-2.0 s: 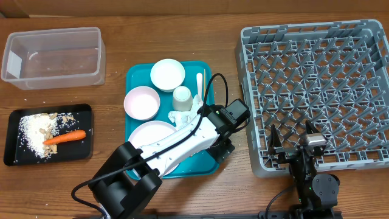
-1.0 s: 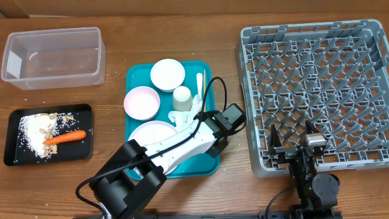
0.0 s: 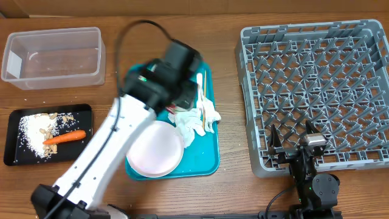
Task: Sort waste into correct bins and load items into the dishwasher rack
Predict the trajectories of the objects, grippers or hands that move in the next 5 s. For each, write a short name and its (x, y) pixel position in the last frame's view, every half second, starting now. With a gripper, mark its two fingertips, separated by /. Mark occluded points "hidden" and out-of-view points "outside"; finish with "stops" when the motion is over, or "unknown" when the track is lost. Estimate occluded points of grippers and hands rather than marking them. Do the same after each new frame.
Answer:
red wrapper: (174, 107) (89, 68) (72, 64) (72, 68) (72, 69) (72, 69) (72, 69) (72, 69) (71, 69) (70, 68) (69, 66)
small crumpled white napkin: (208, 114) (208, 114) (208, 114) (208, 114) (208, 114) (208, 114) (207, 107) (181, 77) (76, 76) (54, 77) (54, 78)
robot's left gripper: (185, 91)/(185, 91) (67, 35)/(67, 35) (66, 39)/(80, 20) (150, 78)/(181, 73) (199, 121)/(228, 116) (204, 121)/(226, 116) (211, 123)/(211, 123) (179, 62)/(179, 62) (51, 57)/(62, 35) (81, 55)/(99, 32) (174, 90)/(203, 96)

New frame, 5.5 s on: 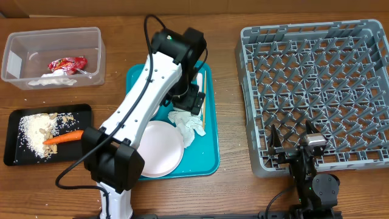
large crumpled white napkin: (187, 125) (187, 126) (188, 126) (188, 128) (187, 130) (187, 127) (167, 100) (92, 45) (76, 61) stops
robot's left gripper: (163, 106)/(194, 114) (171, 114)/(196, 121) (174, 118)/(197, 125) (177, 121)/(198, 128) (182, 127)/(196, 133) (188, 130)/(190, 130) (175, 99)/(176, 99) (76, 38)/(79, 36) (50, 61)/(66, 45) (80, 65)/(96, 46) (52, 98)/(70, 70)

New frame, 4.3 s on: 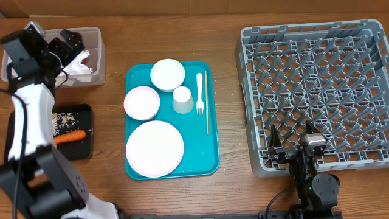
white cup: (182, 99) (182, 99) (182, 99) (182, 99) (182, 99) (182, 99) (182, 100) (181, 101) (180, 102) (197, 94) (294, 53)
robot's left gripper: (65, 54)/(82, 35) (71, 89)/(89, 65) (47, 102)/(64, 72) stops
robot's right gripper: (273, 125)/(306, 121) (273, 125)/(306, 121) (271, 124)/(305, 116) (266, 158)/(300, 129) (276, 110)/(311, 83) (178, 66)/(202, 46) (167, 91)/(190, 74) (173, 94)/(196, 85) (169, 103)/(189, 95) (174, 97)/(190, 92) (288, 36)/(307, 42)

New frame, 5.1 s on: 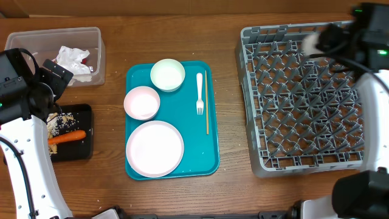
white cup: (314, 45) (346, 80) stops
pink plate: (154, 148) (154, 148) (154, 148) (154, 148) (154, 148) (154, 148) (154, 148) (154, 148) (154, 148) (154, 148) (173, 137)
robot's right gripper: (321, 37)/(339, 46) (345, 58)/(368, 75) (271, 41)/(299, 52) (168, 79)/(194, 78) (170, 81)/(191, 84) (176, 105)/(202, 102) (170, 141)/(187, 131) (178, 143)/(190, 137) (180, 144)/(186, 140) (182, 144)/(185, 142) (198, 139)/(198, 139)

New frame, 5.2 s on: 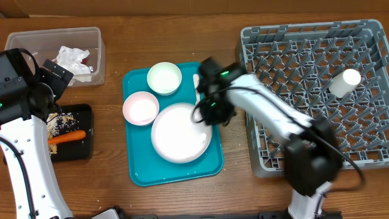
pink plate: (181, 133) (266, 66) (328, 49) (329, 54) (329, 60) stops
white plastic fork: (198, 95) (198, 95) (198, 95) (198, 95) (198, 95) (198, 95) (198, 95) (198, 95) (202, 90) (210, 81) (235, 70)
robot's right gripper: (212, 121)/(212, 121) (333, 58)/(333, 58) (366, 49)/(367, 49) (360, 53)/(361, 53) (328, 54)/(351, 56) (207, 70)/(236, 64) (177, 102)/(197, 96) (186, 103)/(203, 99) (196, 103)/(200, 102) (198, 98)/(199, 98) (266, 52)/(266, 52)

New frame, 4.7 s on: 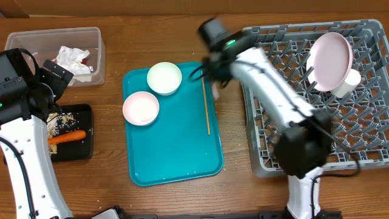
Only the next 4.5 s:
white plastic fork: (213, 78) (249, 64) hidden hidden hidden hidden hidden hidden hidden hidden
wooden chopstick: (205, 103) (205, 103) (205, 103) (205, 103) (205, 103) (205, 103) (203, 106) (215, 86) (256, 58) (259, 70)
robot's right gripper: (220, 72)/(220, 72) (271, 50)/(271, 50) (251, 65)/(272, 65) (215, 68)/(239, 67) (191, 97)/(211, 95) (192, 105)/(211, 102) (200, 107)/(200, 107) (210, 90)/(211, 90) (266, 58)/(266, 58) (253, 69)/(269, 70)

